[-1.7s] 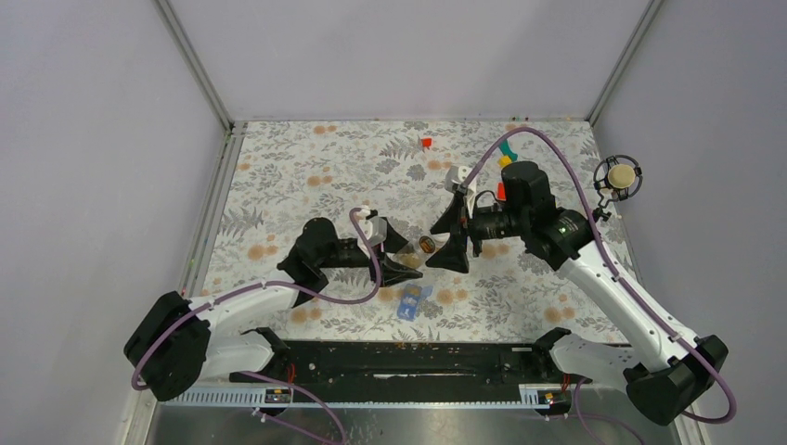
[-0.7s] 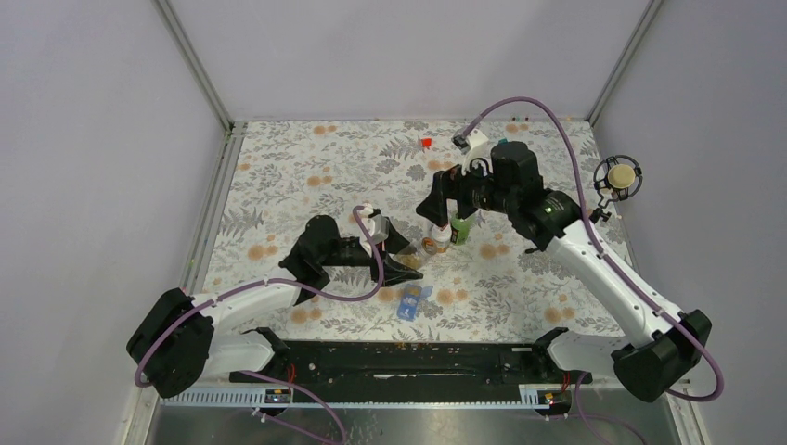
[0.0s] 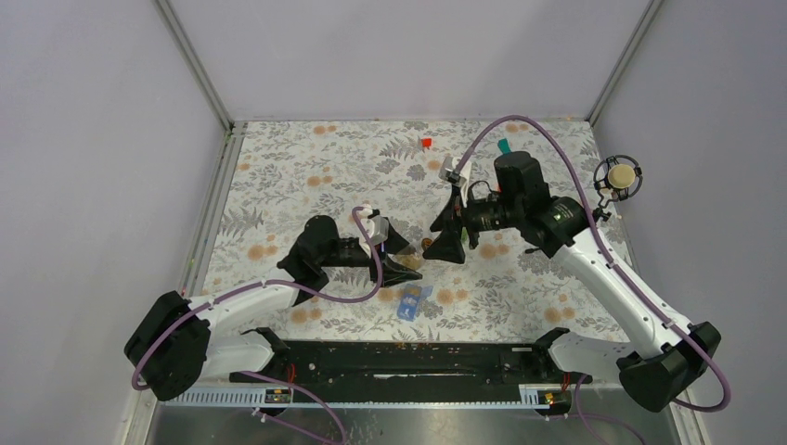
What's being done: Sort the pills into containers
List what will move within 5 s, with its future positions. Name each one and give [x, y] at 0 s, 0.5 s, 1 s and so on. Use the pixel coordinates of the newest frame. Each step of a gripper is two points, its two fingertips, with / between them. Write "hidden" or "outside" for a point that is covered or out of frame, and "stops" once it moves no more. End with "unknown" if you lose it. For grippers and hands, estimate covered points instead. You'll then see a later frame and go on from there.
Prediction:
clear pill bottle with amber pills: [414, 254] [410, 242] [409, 235] [412, 241] [410, 244] [412, 245] [413, 245] [413, 246] [412, 245] stops
robot's left gripper: [422, 254]/[423, 273] [420, 242]/[424, 261] [412, 228]/[420, 245] [417, 238]/[422, 257] [419, 242]/[422, 262] [419, 240]/[423, 259] [421, 241]/[424, 261] [421, 244]/[423, 263] [421, 243]/[424, 263] [419, 238]/[422, 258] [414, 233]/[419, 252]
robot's right gripper: [423, 254]/[430, 229] [417, 236]/[423, 226] [410, 205]/[439, 201] [425, 239]/[442, 213] [416, 240]/[422, 229] [407, 228]/[426, 222] [419, 241]/[435, 219] [422, 243]/[435, 218] [420, 240]/[426, 228] [414, 234]/[419, 223] [409, 224]/[418, 219]

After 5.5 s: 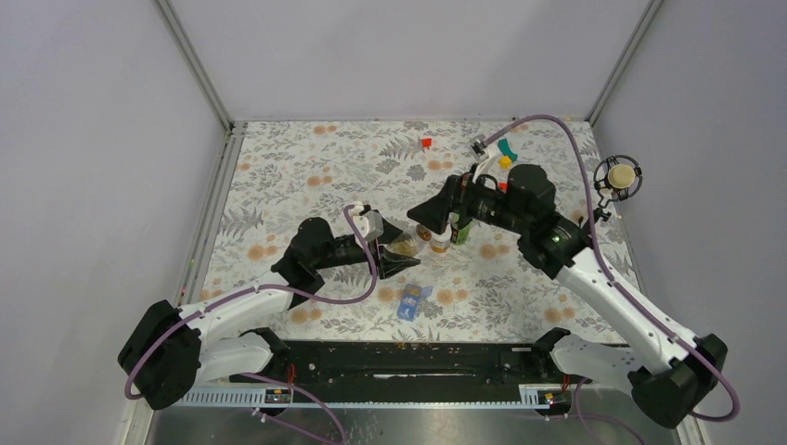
robot's left gripper: [416, 239]/[420, 259] [419, 252]/[420, 272] [419, 254]/[419, 275] [419, 254]/[419, 275] [420, 254]/[419, 274] [418, 247]/[419, 268] [421, 253]/[420, 274] [421, 253]/[421, 274] [419, 248]/[422, 267] [413, 232]/[419, 250] [411, 231]/[417, 251]
robot's right gripper: [408, 212]/[428, 200] [421, 256]/[429, 230] [410, 226]/[427, 210] [416, 242]/[430, 216] [415, 252]/[426, 226] [412, 231]/[432, 214] [419, 248]/[431, 222] [418, 251]/[426, 232] [416, 223]/[416, 223] [413, 215]/[434, 213] [417, 239]/[430, 227]

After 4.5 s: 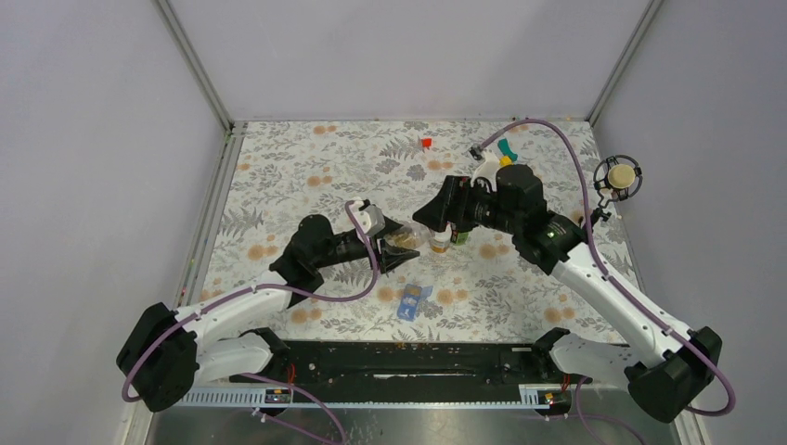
clear pill bottle with amber pills: [409, 236] [406, 236] [403, 235] [401, 233] [407, 239] [407, 242] [408, 242] [477, 249] [476, 250] [473, 250] [469, 250]
robot's left gripper: [413, 231]/[419, 250] [412, 231]/[417, 252] [411, 230]/[416, 250] [405, 223]/[414, 242] [410, 228]/[420, 248] [414, 232]/[423, 251] [410, 225]/[424, 251] [391, 217]/[416, 246] [364, 220]/[394, 234] [370, 250]/[393, 255] [380, 287]/[394, 287]
robot's right gripper: [414, 215]/[435, 213] [417, 240]/[428, 228] [413, 229]/[421, 226] [409, 215]/[417, 219] [401, 217]/[416, 221] [406, 229]/[417, 227] [406, 236]/[418, 233] [455, 240]/[475, 236] [461, 242]/[481, 238] [454, 247]/[483, 242] [457, 246]/[489, 242]

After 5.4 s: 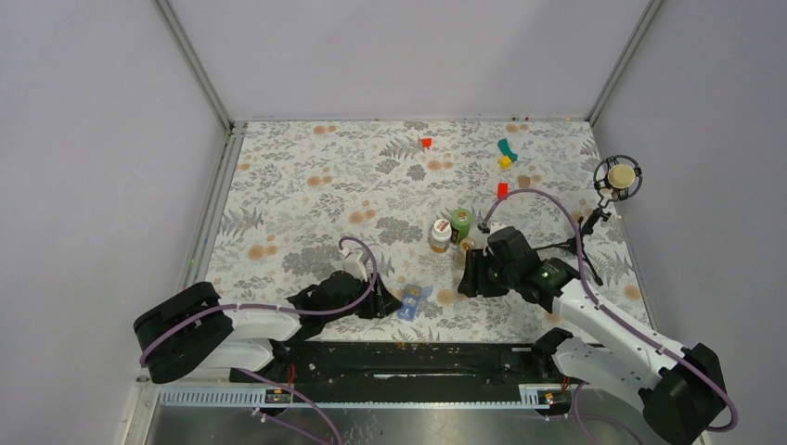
robot's left gripper: [391, 303]/[402, 303] [396, 300]/[407, 301] [399, 299]/[407, 298] [402, 298]/[410, 299] [402, 298]/[410, 299] [402, 297]/[410, 297] [396, 293]/[403, 292] [396, 289]/[403, 288] [399, 287]/[404, 286] [396, 284]/[403, 283] [405, 283]/[407, 282]
robot's right gripper: [459, 289]/[474, 288] [443, 294]/[452, 296] [432, 291]/[440, 293] [421, 287]/[431, 289] [416, 287]/[426, 289] stops

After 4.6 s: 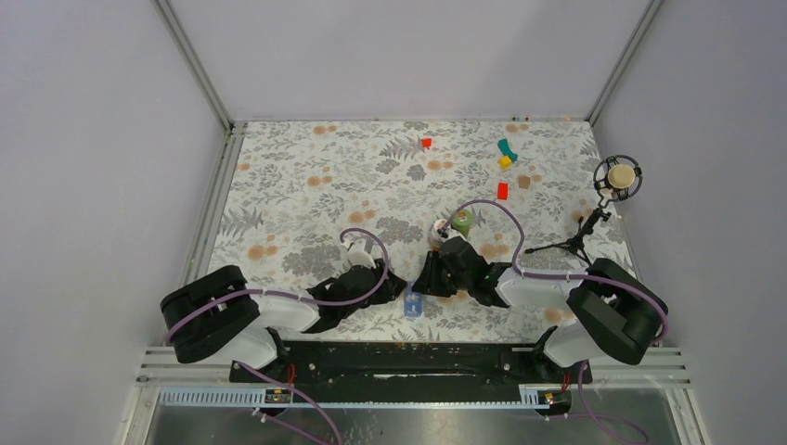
robot's left gripper: [399, 283]/[406, 282] [405, 282]/[407, 282] [405, 282]/[406, 282] [402, 281]/[404, 281] [378, 256]/[386, 253] [362, 252]/[373, 248] [354, 256]/[371, 248] [353, 263]/[371, 254] [384, 270]/[398, 260] [398, 271]/[406, 263] [402, 269]/[404, 266]
robot's right gripper: [414, 288]/[421, 288] [414, 287]/[421, 288] [414, 286]/[421, 287] [414, 282]/[423, 283] [412, 282]/[433, 277] [412, 298]/[436, 288] [409, 301]/[430, 288] [416, 295]/[428, 286] [408, 291]/[420, 280] [407, 287]/[419, 276] [405, 283]/[418, 273]

